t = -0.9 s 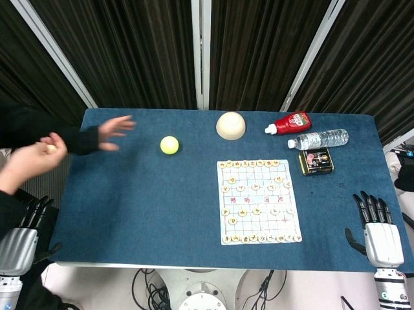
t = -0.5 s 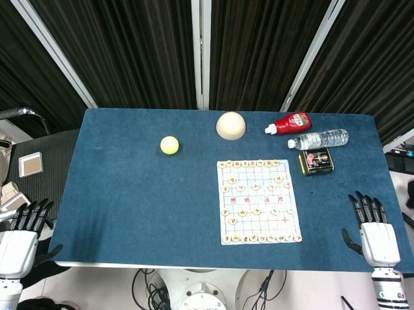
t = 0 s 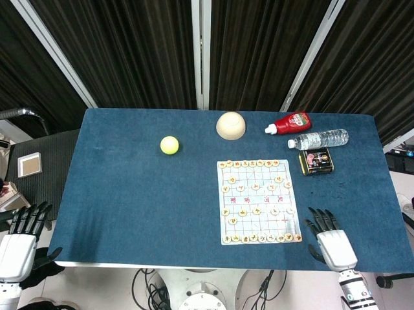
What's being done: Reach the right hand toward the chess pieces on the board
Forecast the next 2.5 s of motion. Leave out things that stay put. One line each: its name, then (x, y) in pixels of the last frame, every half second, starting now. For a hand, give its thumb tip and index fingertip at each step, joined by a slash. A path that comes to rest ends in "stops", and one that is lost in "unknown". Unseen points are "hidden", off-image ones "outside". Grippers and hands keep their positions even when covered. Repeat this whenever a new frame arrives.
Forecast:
round wooden chess piece: (289, 237) (289, 237) (289, 237) (289, 236) (286, 228) (279, 221)
left robot hand: (61, 248)/(51, 205) (57, 251)/(45, 209) (55, 252)/(41, 210) (53, 253)/(39, 211) (51, 254)/(37, 211) (49, 254)/(34, 211)
right robot hand: (310, 245)/(307, 220) (296, 243)/(289, 222) (290, 242)/(285, 226) (289, 241)/(285, 230) (286, 233)/(282, 223) (279, 227)/(275, 217)

